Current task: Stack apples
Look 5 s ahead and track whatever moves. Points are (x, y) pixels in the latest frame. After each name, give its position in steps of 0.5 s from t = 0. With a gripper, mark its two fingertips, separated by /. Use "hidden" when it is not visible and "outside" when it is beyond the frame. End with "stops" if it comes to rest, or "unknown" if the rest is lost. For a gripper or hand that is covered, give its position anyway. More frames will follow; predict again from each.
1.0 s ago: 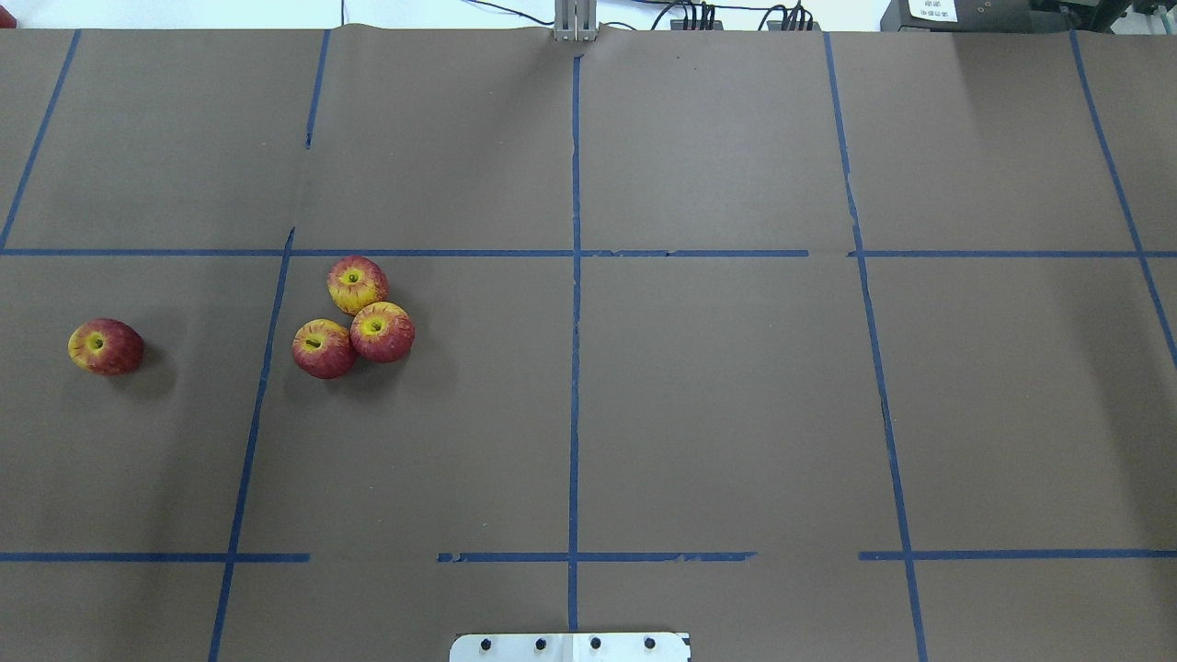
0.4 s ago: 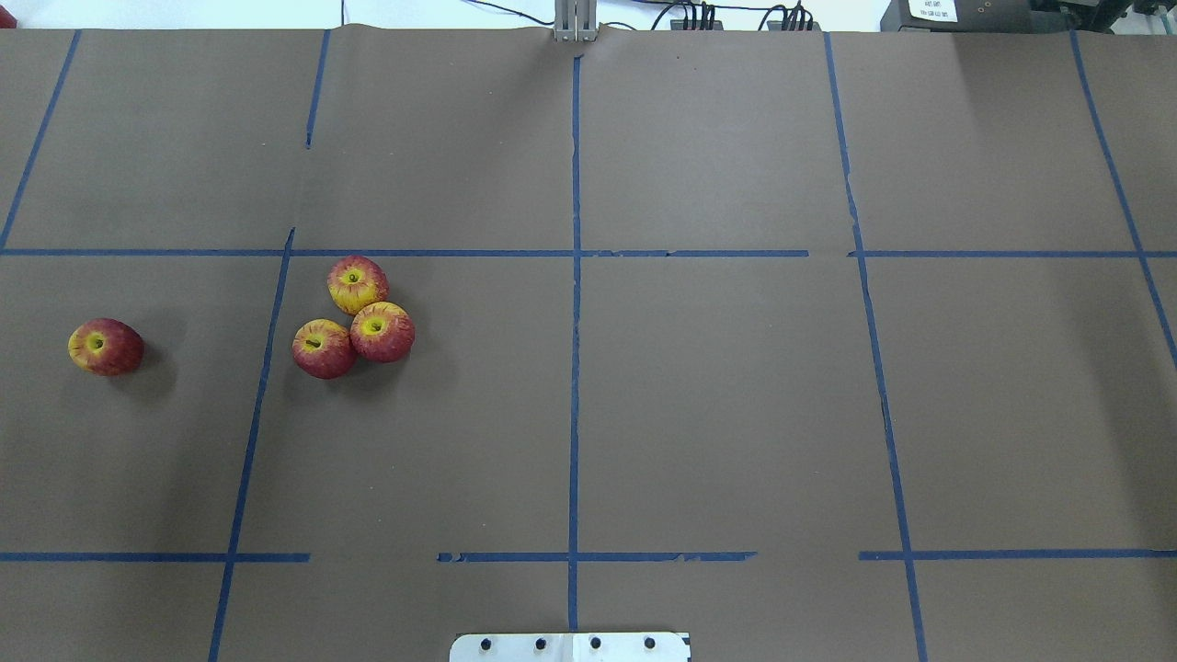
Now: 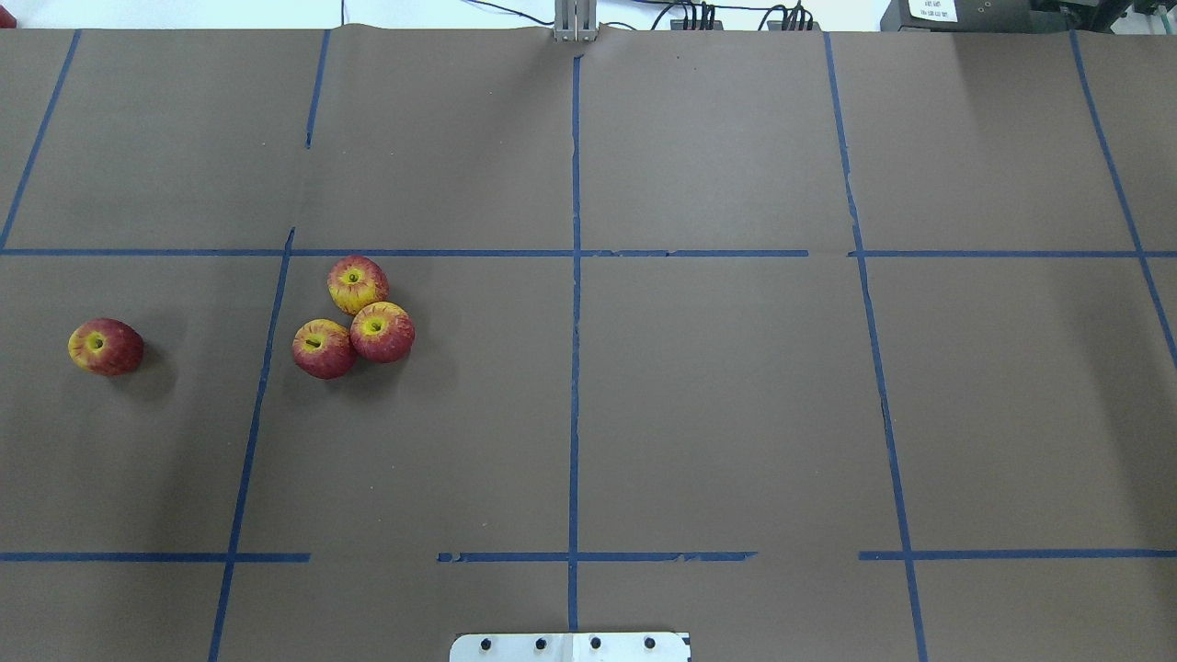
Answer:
red-yellow apple: (107, 346) (107, 346) (107, 346) (107, 346) (107, 346) (137, 341) (204, 321) (287, 295) (325, 293) (335, 300) (338, 303)
robot's left gripper: outside outside/(51, 276) (50, 298)/(120, 293) (63, 322)/(133, 319) (70, 335)/(138, 333) (98, 337)/(150, 334) (199, 289)/(249, 279) (279, 285)/(328, 273) (298, 286)/(348, 275) (305, 299)/(356, 289) (306, 301)/(358, 291)

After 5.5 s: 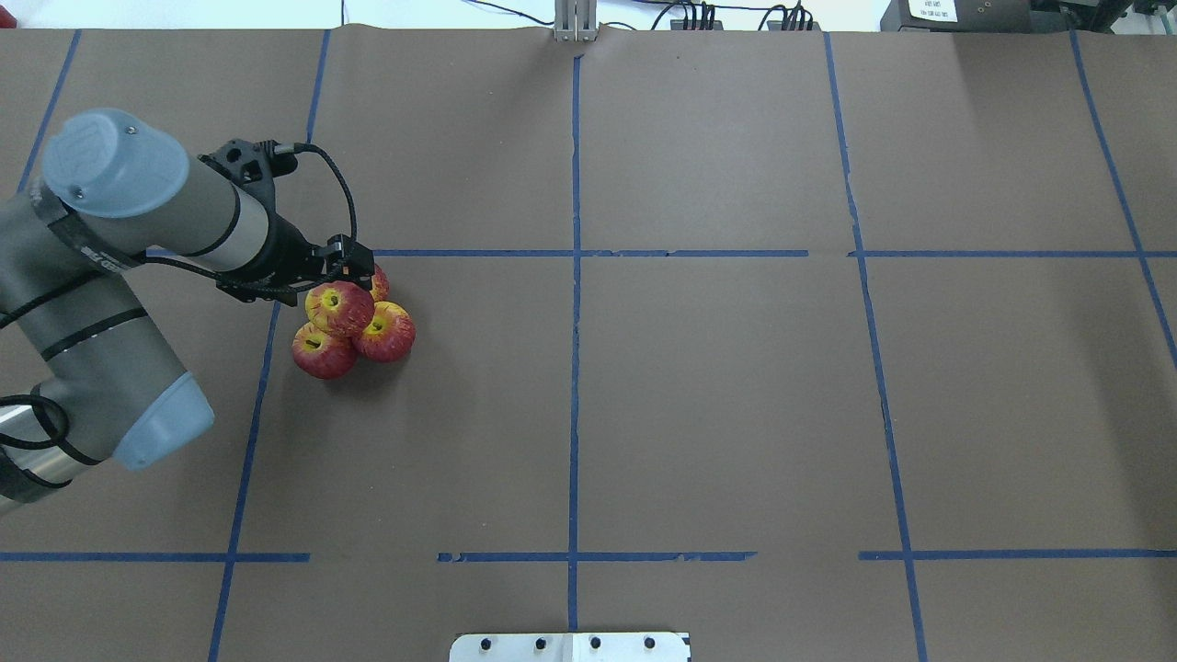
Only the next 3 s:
robot's left gripper: (290, 295)/(357, 281) (154, 244)/(226, 238) outside outside outside outside outside

